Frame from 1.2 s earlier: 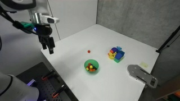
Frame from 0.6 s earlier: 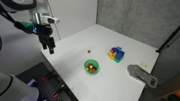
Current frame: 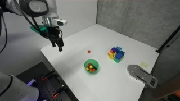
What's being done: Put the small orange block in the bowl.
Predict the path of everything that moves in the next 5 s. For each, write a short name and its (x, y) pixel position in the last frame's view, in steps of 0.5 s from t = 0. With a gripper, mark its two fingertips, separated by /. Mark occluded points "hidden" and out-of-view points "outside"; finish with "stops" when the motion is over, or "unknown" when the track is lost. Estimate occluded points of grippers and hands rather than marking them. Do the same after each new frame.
small orange block: (89, 52) (89, 52) (89, 52) (89, 52) (89, 52) (89, 52) (89, 52) (89, 52) (89, 52) (91, 51) (92, 49)
gripper: (60, 52)/(54, 48) (69, 49)/(63, 45) (76, 48)/(71, 44) (80, 48)/(75, 45) (85, 49)/(80, 46) (89, 51)/(84, 48) (90, 52)/(86, 49) (92, 53)/(87, 50) (91, 52)/(89, 51) (92, 51)/(91, 50) (94, 49)/(92, 48)

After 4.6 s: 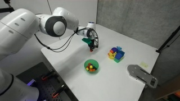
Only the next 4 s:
small orange block: (91, 50) (93, 49) (93, 52) (92, 61) (93, 65) stops
gripper: (92, 51)/(91, 50) (94, 49)/(93, 48) (94, 52)/(93, 51) (93, 59)/(92, 58) (93, 63)/(90, 60) (92, 56)/(88, 52) (88, 49)/(83, 45) (84, 44)/(78, 39) (81, 34)/(73, 30)

